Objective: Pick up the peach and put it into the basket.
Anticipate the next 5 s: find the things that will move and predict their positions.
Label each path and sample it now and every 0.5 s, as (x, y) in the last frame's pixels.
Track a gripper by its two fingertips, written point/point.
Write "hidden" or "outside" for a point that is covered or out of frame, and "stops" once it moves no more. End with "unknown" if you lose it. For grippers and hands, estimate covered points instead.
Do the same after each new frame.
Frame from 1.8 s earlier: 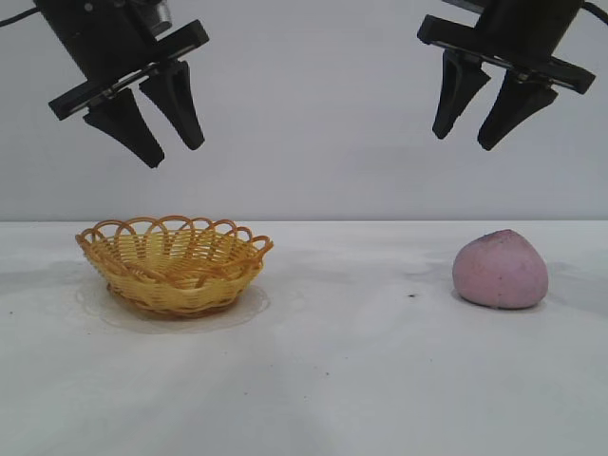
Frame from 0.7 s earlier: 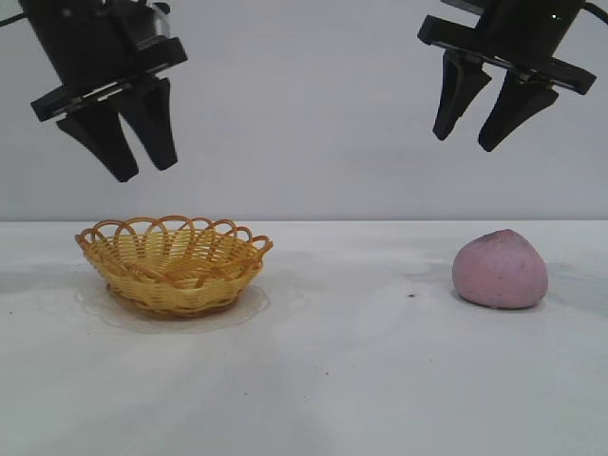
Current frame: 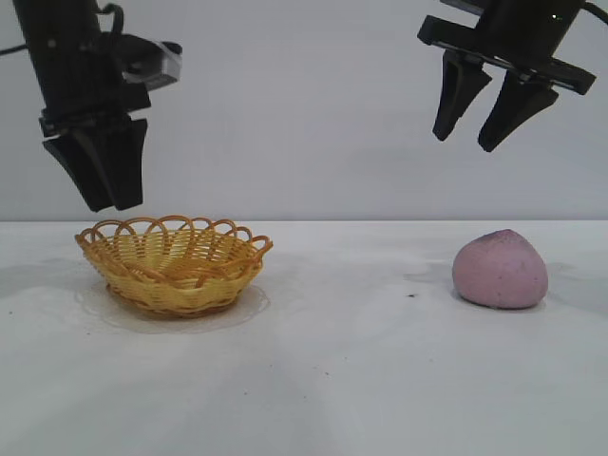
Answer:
yellow wicker basket: (174, 265) (175, 264) (200, 243) (229, 209) (258, 203) (292, 232) (308, 257) (312, 267) stops
left gripper: (103, 208)/(130, 206) (114, 235)/(141, 235) (126, 216)/(145, 216) (142, 189)/(154, 187) (158, 203)/(168, 196) (188, 242)/(197, 234) (200, 258)/(228, 239) (192, 255)/(242, 222) (161, 205)/(213, 185) (68, 170)/(117, 166) outside

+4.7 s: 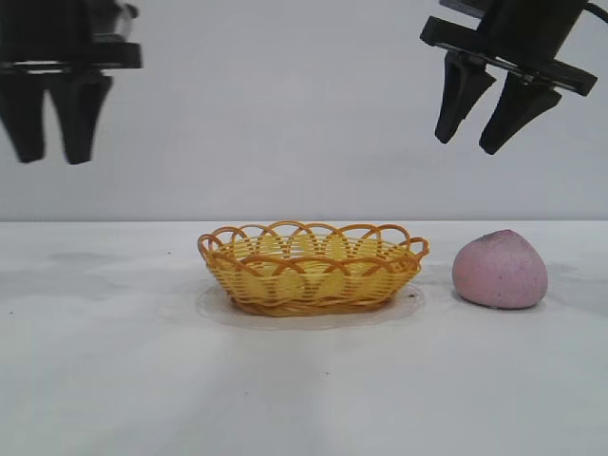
right gripper: (442, 141)/(487, 152) (442, 141)/(487, 153) (442, 142)/(487, 154) (442, 142)/(487, 154) (442, 142)/(487, 154) (442, 142)/(487, 153) (442, 142)/(487, 152) (442, 142)/(487, 152) (442, 142)/(486, 152) (453, 151)/(497, 159) (490, 160)/(539, 168)

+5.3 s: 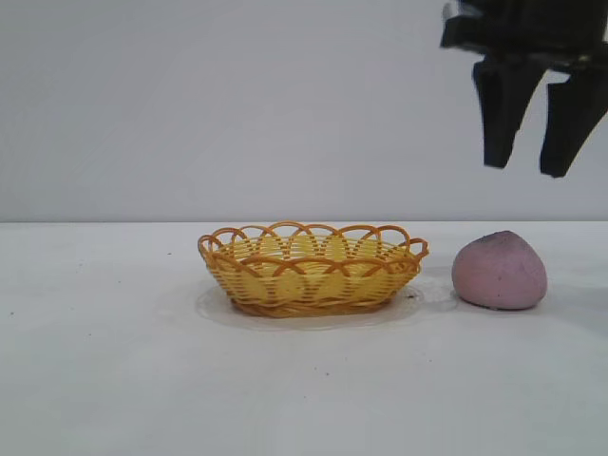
pink peach: (501, 271) (499, 268) (446, 190) (381, 150) (319, 209) (312, 253) stops
right gripper: (495, 166)/(553, 175) (474, 235)/(530, 236) (437, 166)/(469, 163) (383, 131)/(397, 126) (317, 181)/(341, 181) (333, 208)/(369, 214) (428, 189)/(456, 193) (523, 169)/(542, 172) (596, 154)/(606, 156) outside outside

